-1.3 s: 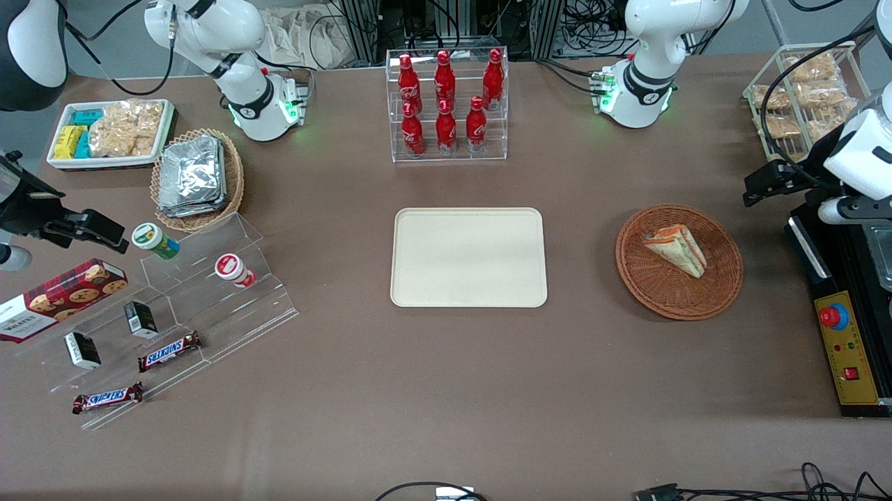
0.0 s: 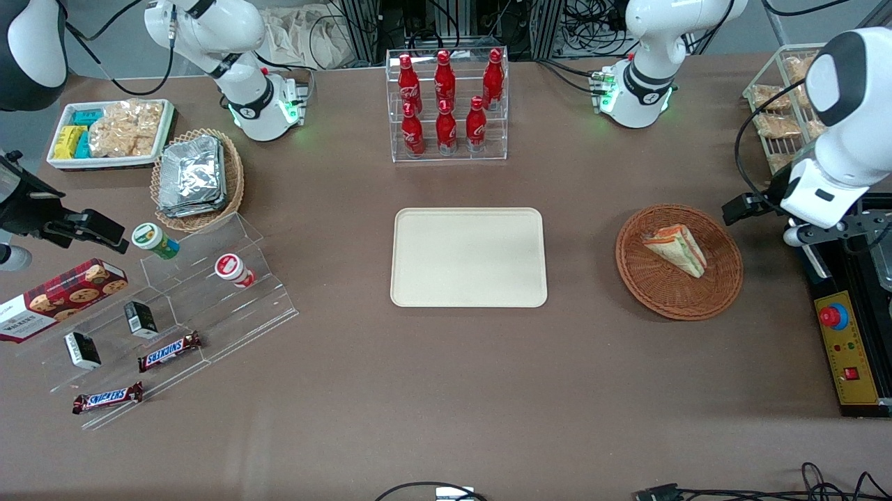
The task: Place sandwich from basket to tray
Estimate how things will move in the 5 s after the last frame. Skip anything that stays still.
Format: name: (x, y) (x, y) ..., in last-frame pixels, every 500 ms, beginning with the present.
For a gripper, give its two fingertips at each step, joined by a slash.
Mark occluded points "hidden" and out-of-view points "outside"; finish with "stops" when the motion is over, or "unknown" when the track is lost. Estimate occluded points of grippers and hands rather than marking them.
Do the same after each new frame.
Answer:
triangular sandwich: (677, 250) (677, 250) (677, 250) (677, 250) (677, 250) (679, 250) (688, 249) (697, 247) (676, 250) (621, 252) (562, 249)
gripper: (728, 221)/(775, 211) (709, 232)/(748, 216) (693, 240)/(725, 219) (679, 243)/(705, 221) (671, 249)/(695, 227) (666, 250)/(686, 232) (675, 246)/(682, 240) (699, 234)/(705, 232) (676, 235)/(685, 236) (618, 230)/(626, 231) (555, 226)/(562, 227)

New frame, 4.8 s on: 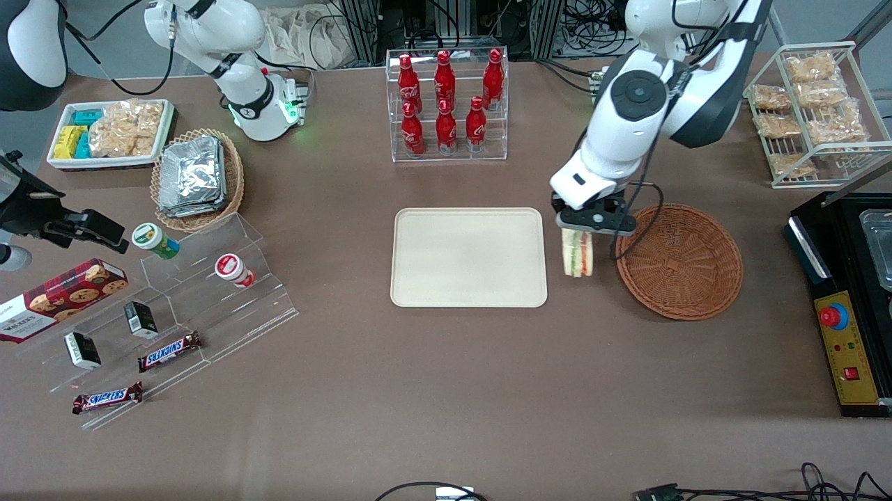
triangular sandwich: (577, 249) (537, 249) (524, 252) stops
gripper: (574, 227)/(582, 227) (535, 225)/(543, 226) (518, 232)/(525, 233) (513, 232)/(520, 233) (516, 239)/(522, 240) (506, 239)/(529, 242) (503, 254)/(541, 254) (519, 278)/(561, 271) (558, 294)/(601, 280) (584, 299)/(628, 282) (615, 293)/(663, 277)

